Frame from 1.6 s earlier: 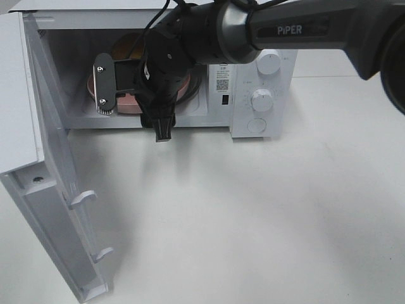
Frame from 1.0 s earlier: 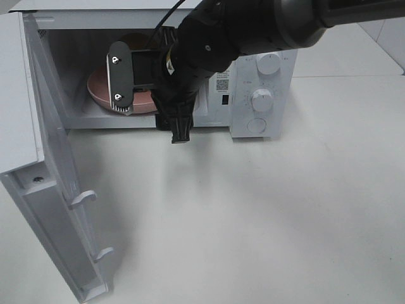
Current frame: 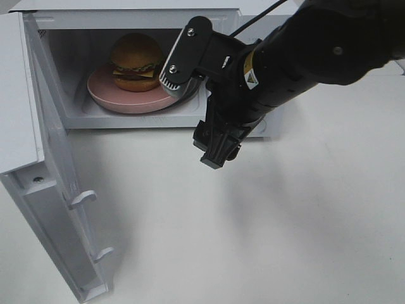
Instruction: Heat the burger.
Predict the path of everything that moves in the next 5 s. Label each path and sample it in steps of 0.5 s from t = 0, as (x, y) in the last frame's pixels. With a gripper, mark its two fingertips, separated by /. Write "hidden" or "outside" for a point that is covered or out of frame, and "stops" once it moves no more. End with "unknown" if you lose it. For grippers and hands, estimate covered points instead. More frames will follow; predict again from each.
right gripper: (198, 137)/(213, 94) (256, 140)/(282, 90) (303, 143)/(337, 87) outside outside outside outside outside outside outside outside

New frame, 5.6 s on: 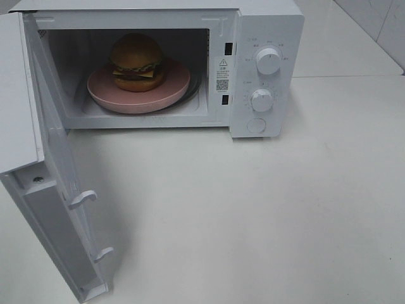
white microwave door: (44, 152) (44, 152) (44, 152) (44, 152) (50, 150) (64, 144) (80, 135) (108, 114) (126, 95) (129, 82) (129, 80)
left gripper: outside outside outside outside outside outside (45, 103)/(49, 112) (87, 92)/(91, 100) (125, 75)/(129, 81) (156, 54)/(162, 57) (176, 50)/(182, 53)

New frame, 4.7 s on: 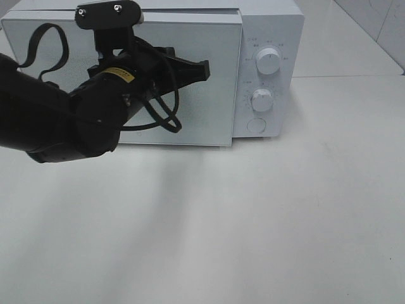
left gripper: (167, 49)/(173, 52) (182, 51)/(188, 54) (192, 52)/(198, 55) (207, 71)/(213, 74) (241, 129)/(249, 135) (203, 156)/(212, 157) (111, 150)/(118, 140) (13, 137)/(20, 124) outside outside outside

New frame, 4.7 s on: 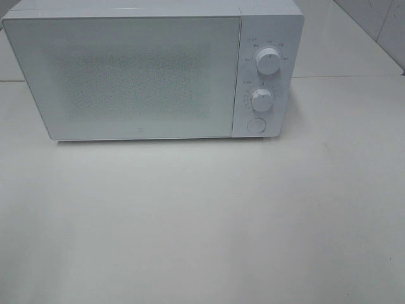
right gripper: outside outside outside outside outside outside outside (380, 54)/(384, 39) (352, 68)/(383, 61) (323, 89)/(375, 95) (295, 121)/(347, 127)

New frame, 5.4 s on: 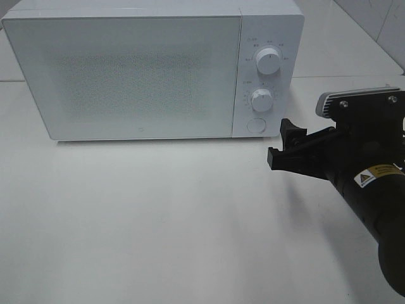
right gripper: (284, 122)/(335, 128) (268, 119)/(316, 124) (254, 114)/(298, 117) (252, 95)/(291, 98) (248, 93)/(286, 96) (244, 94)/(283, 96) (242, 94)/(281, 95) (242, 95)/(279, 96) (251, 97)/(272, 97) (251, 97)/(271, 98) (254, 94)/(269, 103)

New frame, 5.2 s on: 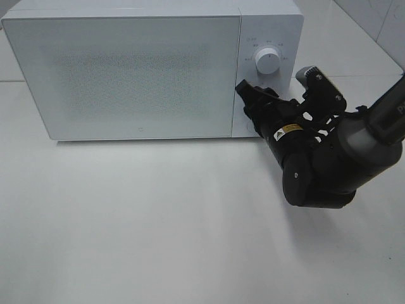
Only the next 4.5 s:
right gripper: (256, 92)/(268, 106) (260, 90)/(264, 108) (261, 90)/(261, 109) (263, 89)/(259, 110) (262, 89)/(258, 111) (259, 96)/(264, 118) (256, 102)/(270, 125) (253, 132)/(269, 142) (248, 198)/(259, 172) (308, 233)/(318, 248)

